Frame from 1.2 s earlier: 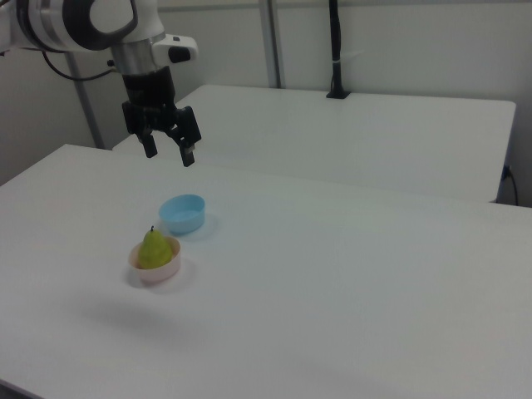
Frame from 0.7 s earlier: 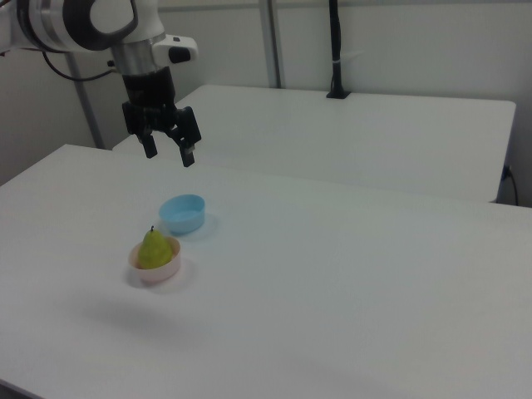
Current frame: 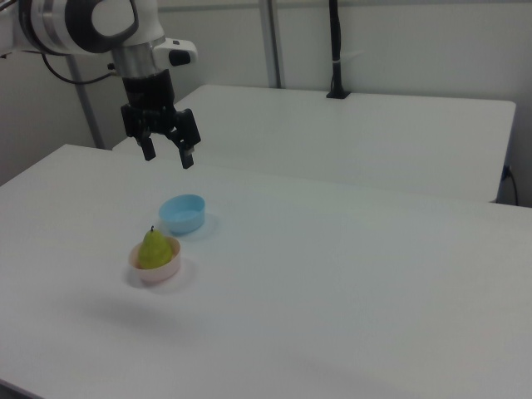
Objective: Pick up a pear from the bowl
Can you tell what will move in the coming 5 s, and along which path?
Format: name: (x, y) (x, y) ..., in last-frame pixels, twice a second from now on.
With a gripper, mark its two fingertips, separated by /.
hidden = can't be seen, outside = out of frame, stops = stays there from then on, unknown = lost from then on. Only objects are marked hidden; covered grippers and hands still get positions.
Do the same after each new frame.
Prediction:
green pear: (155, 251) (155, 251) (155, 251) (155, 251) (155, 251) (154, 251) (154, 251) (155, 245) (156, 233) (158, 221) (210, 241)
gripper: (188, 166)/(153, 159) (172, 165)/(137, 160) (158, 168)/(122, 164) (160, 181)/(125, 178) (174, 200)/(140, 196) (162, 228)/(130, 226) (166, 243)/(139, 242) (163, 252)/(141, 252) (162, 249)/(140, 248) (169, 223)/(147, 222) (228, 241)/(204, 238)

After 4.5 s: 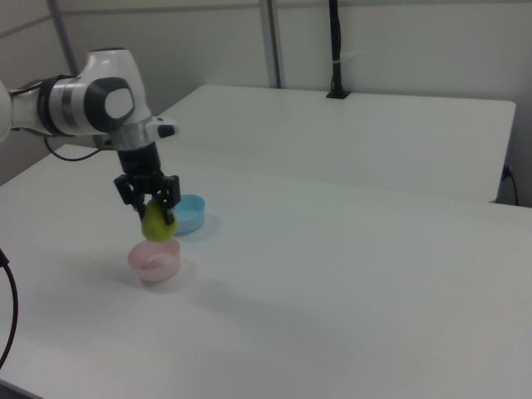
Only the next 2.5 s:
green pear: (158, 221) (209, 241) (240, 258) (252, 274) (257, 280) (257, 280)
gripper: (169, 223)/(147, 222) (227, 241)/(204, 238) (264, 273)/(240, 268) (270, 278)/(243, 272) (235, 220)/(199, 216) (167, 177)/(134, 174)

